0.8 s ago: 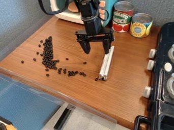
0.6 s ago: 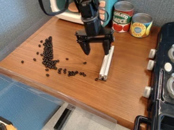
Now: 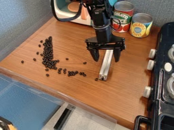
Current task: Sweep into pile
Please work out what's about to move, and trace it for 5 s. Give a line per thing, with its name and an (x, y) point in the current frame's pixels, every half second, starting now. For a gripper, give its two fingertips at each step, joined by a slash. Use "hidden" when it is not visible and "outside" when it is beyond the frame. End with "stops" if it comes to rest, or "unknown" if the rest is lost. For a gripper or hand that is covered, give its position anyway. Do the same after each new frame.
silver aluminum bar: (107, 63) (107, 63) (107, 64) (114, 61) (117, 63) (114, 69) (111, 76) (96, 74) (81, 71) (67, 65) (53, 62)
black beans: (54, 58) (54, 58) (54, 58) (54, 58) (54, 58) (54, 58) (54, 58) (53, 58) (52, 58) (49, 56) (44, 54)
black robot gripper: (97, 61)/(117, 62) (101, 63)/(119, 67) (102, 64)/(112, 66) (109, 62)/(120, 64) (112, 64)/(123, 65) (108, 70)/(119, 72) (105, 77)/(115, 80) (90, 73)/(99, 76) (75, 70)/(83, 72) (60, 64)/(69, 67) (46, 61)/(54, 63)

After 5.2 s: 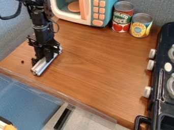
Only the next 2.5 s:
silver aluminum bar: (47, 61) (40, 59) (46, 60) (70, 52) (90, 54) (97, 61)
black beans: (42, 54) (37, 54) stops
single black bean: (22, 62) (16, 57) (10, 56) stops
black robot gripper: (41, 59)/(48, 62) (33, 57)/(41, 60) (39, 59)/(47, 62) (63, 50)/(72, 52) (84, 53)/(94, 55) (91, 60)/(102, 62)

